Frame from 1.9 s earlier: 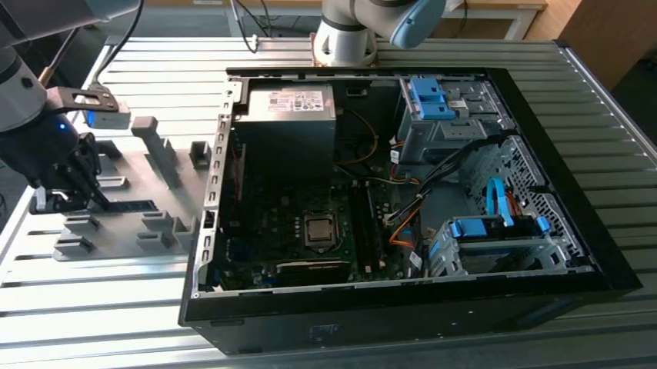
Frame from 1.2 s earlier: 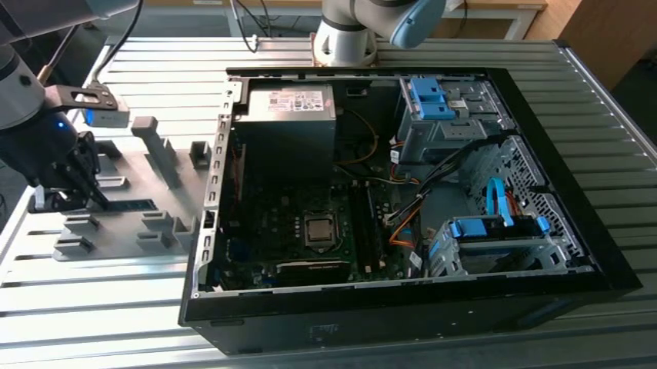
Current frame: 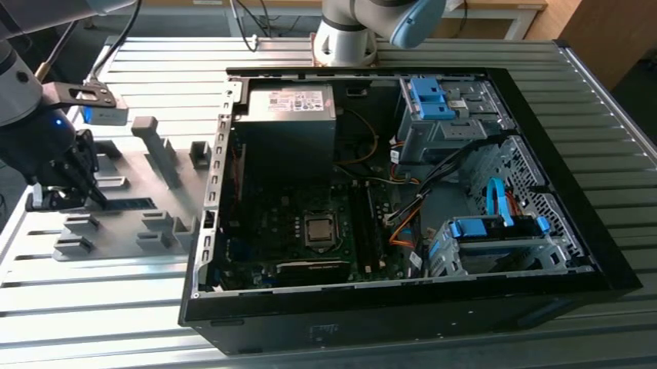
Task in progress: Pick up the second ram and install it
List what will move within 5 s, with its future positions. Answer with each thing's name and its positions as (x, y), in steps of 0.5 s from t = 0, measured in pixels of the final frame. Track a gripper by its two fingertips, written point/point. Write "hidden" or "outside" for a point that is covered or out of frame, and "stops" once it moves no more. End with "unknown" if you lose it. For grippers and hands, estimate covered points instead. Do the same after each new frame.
gripper: (100, 206)/(100, 208) (100, 205)/(99, 207) (99, 204)/(98, 206) (98, 203)/(97, 206) (98, 202)/(97, 205) (97, 202)/(96, 204) (96, 201)/(95, 203) (95, 199)/(94, 202) stops

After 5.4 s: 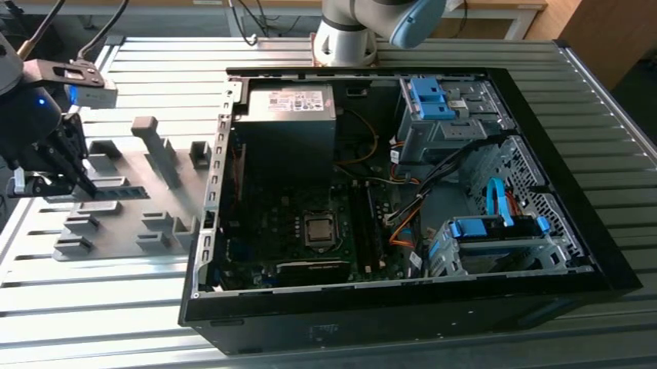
green RAM stick: (95, 195) (93, 193) (91, 191) (89, 189) (88, 186) (85, 184) (84, 183) (82, 182) (80, 180) (78, 178) (76, 177)
gripper: (90, 195)/(89, 197) (89, 193)/(88, 196) (87, 191)/(86, 194) (85, 189)/(84, 192) (82, 187)/(82, 189) (81, 185)/(79, 187) (79, 183)/(78, 186) (78, 182)/(77, 184) (76, 180)/(75, 183) stops

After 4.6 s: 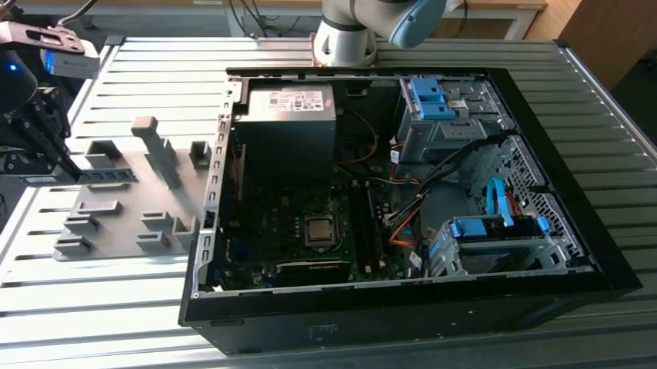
green RAM stick: (78, 177) (76, 176) (74, 174) (73, 173) (70, 171) (68, 169) (66, 168) (65, 166) (63, 165) (61, 163) (59, 161)
gripper: (74, 178)/(73, 181) (73, 176)/(71, 179) (71, 175)/(70, 177) (70, 173)/(68, 176) (68, 172)/(67, 174) (66, 170)/(65, 172) (65, 168)/(63, 171) (63, 167)/(62, 169) (62, 165)/(60, 167) (60, 163)/(59, 166) (58, 161)/(57, 164)

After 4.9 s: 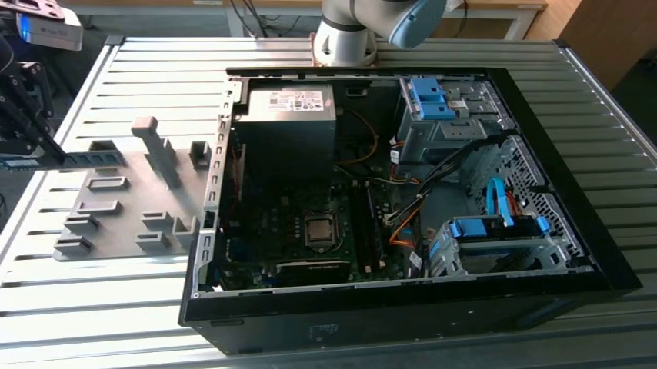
green RAM stick: (60, 161) (58, 159) (56, 157) (54, 155) (52, 153) (50, 150) (47, 148) (45, 145) (42, 142) (40, 139) (37, 136)
gripper: (58, 162)/(57, 164) (56, 159)/(55, 162) (54, 157)/(53, 160) (52, 155)/(51, 158) (50, 153)/(48, 155) (48, 150)/(46, 153) (45, 148)/(44, 151) (42, 145)/(41, 148) (40, 143)/(39, 145) (38, 140)/(37, 143) (35, 138)/(34, 140)

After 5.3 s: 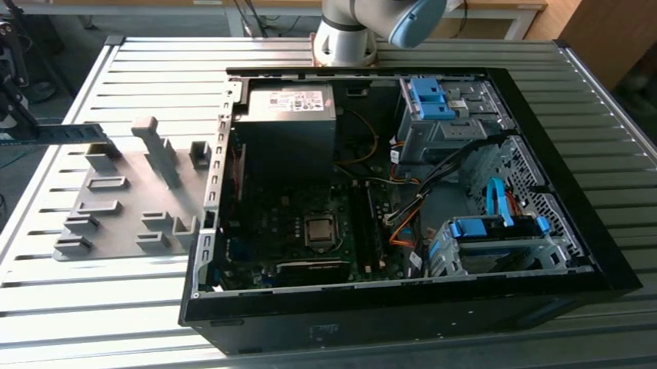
green RAM stick: (36, 134) (33, 131) (30, 128) (28, 126) (30, 126) (32, 125) (35, 125) (39, 125) (43, 125) (47, 125) (50, 125)
gripper: (34, 136)/(32, 138) (30, 132)/(29, 135) (27, 129)/(25, 132) (25, 127)/(23, 130) (25, 127)/(23, 129) (28, 127)/(26, 129) (33, 127)/(31, 129) (37, 127)/(35, 129) (41, 127)/(39, 129) (44, 126)/(42, 129) (47, 126)/(46, 129)

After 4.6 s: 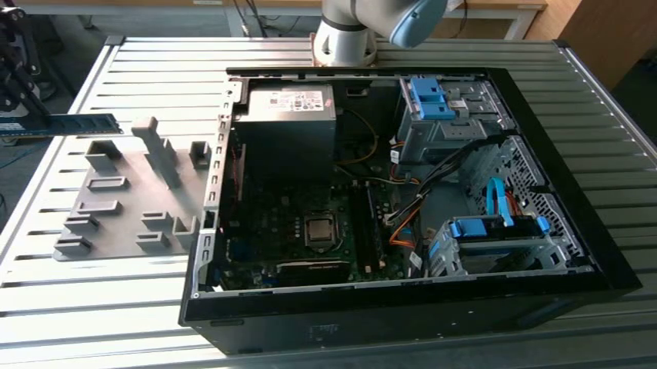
green RAM stick: (47, 125) (50, 125) (54, 125) (58, 125) (64, 125) (70, 125) (77, 124) (84, 124) (89, 124) (93, 124) (98, 124)
gripper: (45, 126)/(43, 129) (48, 126)/(46, 129) (52, 126)/(51, 129) (57, 126)/(56, 129) (63, 126)/(62, 129) (69, 126)/(68, 129) (75, 126)/(74, 129) (82, 126)/(80, 128) (88, 126)/(86, 128) (93, 126)/(91, 128) (98, 126)/(97, 128)

